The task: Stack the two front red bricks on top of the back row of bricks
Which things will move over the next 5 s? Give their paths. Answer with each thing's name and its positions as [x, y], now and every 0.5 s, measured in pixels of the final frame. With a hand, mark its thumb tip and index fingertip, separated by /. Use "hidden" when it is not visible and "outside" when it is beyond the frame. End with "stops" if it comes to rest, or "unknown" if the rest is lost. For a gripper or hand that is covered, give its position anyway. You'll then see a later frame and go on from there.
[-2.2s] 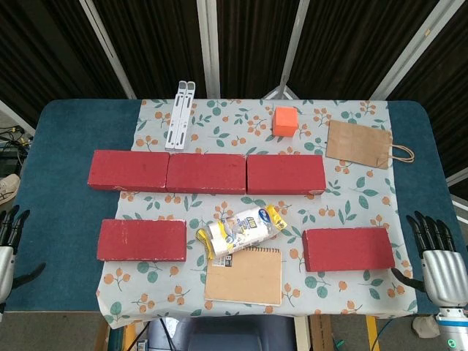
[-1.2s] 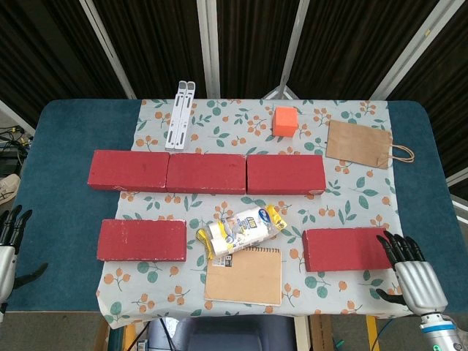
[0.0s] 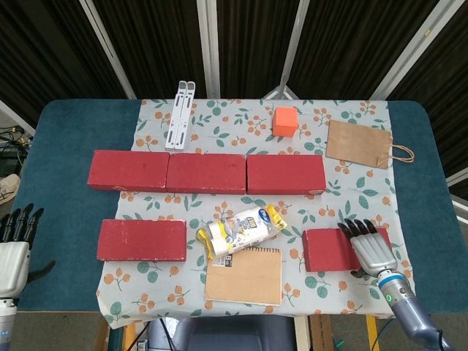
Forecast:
red brick: [348, 249] [348, 249] [345, 249] [343, 229] [333, 195] [309, 168] [281, 163] [259, 167] [252, 164] [250, 165] [249, 166]
left robot hand: [55, 261]/[42, 208] [58, 262]/[48, 210] [58, 262]/[47, 209] [53, 260]/[40, 207] [48, 255]/[32, 203] [43, 250]/[25, 199] [39, 248]/[22, 198] stops
right robot hand: [351, 273]/[338, 224] [350, 271]/[334, 223] [347, 271]/[331, 224] [345, 253]/[328, 204] [334, 219]/[316, 169] [306, 190]/[290, 141] [274, 182]/[265, 136] [252, 185]/[244, 141] [246, 182]/[237, 138] [245, 183]/[235, 140] [244, 185]/[234, 142]

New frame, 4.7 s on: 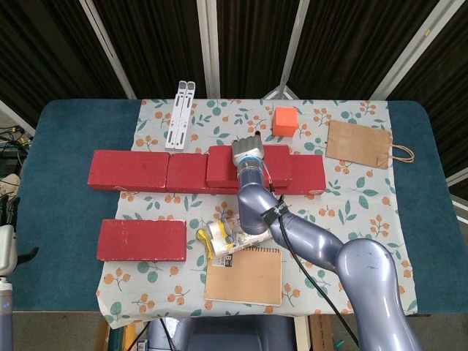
left robot hand: [37, 248]/[19, 197] [38, 248]/[20, 197] [39, 247]/[20, 197] [38, 247]/[19, 197] [37, 247]/[19, 197] [37, 247]/[18, 197] [37, 248]/[18, 198] [36, 248]/[18, 198] [42, 248]/[25, 198] [59, 253]/[49, 201] [88, 256]/[83, 203]
right robot hand: [244, 184]/[234, 142] [244, 185]/[233, 142] [243, 186]/[233, 144] [243, 186]/[233, 143] [242, 186]/[232, 142] [242, 185]/[232, 140] [242, 185]/[232, 141] [241, 182]/[229, 138] [266, 180]/[257, 128] [340, 186]/[344, 123] [390, 244]/[409, 184]

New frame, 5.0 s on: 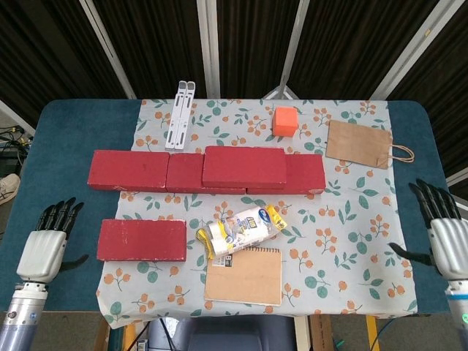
red brick: [142, 240] [142, 240] [142, 240] [143, 240] [143, 239] [143, 237] [144, 220] [144, 186] [143, 164] [152, 161] [157, 162]
left robot hand: [88, 256]/[83, 203] [103, 269]/[106, 216] [118, 263]/[126, 212] [133, 261]/[146, 213] [140, 261]/[156, 215] [140, 259]/[154, 212] [141, 242]/[156, 197] [142, 207]/[160, 163] [141, 183]/[156, 141] [148, 178]/[164, 138] [152, 178]/[168, 139]
right robot hand: [390, 244]/[409, 184] [400, 280]/[419, 224] [397, 282]/[415, 227] [396, 283]/[413, 227] [398, 282]/[415, 227] [399, 282]/[418, 227] [402, 284]/[420, 229] [406, 280]/[427, 227] [409, 278]/[430, 226] [412, 277]/[435, 227] [413, 277]/[436, 227]

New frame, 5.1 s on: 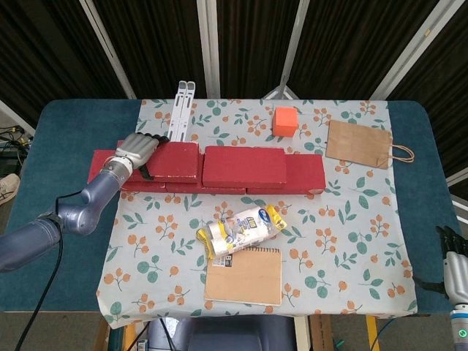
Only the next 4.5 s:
left robot hand: [153, 178]/[169, 139] [156, 181]/[172, 141] [159, 181]/[175, 141] [159, 181]/[175, 143] [160, 182]/[176, 143] [159, 182]/[176, 143] [161, 183]/[178, 143] [160, 184]/[178, 142] [158, 176]/[175, 127] [74, 236]/[75, 185]
right robot hand: [413, 277]/[437, 227] [414, 276]/[437, 226] [414, 276]/[439, 226] [414, 277]/[438, 227] [414, 277]/[438, 227] [414, 278]/[439, 227] [415, 278]/[439, 227] [417, 279]/[441, 227] [413, 276]/[437, 225] [407, 267]/[429, 214]

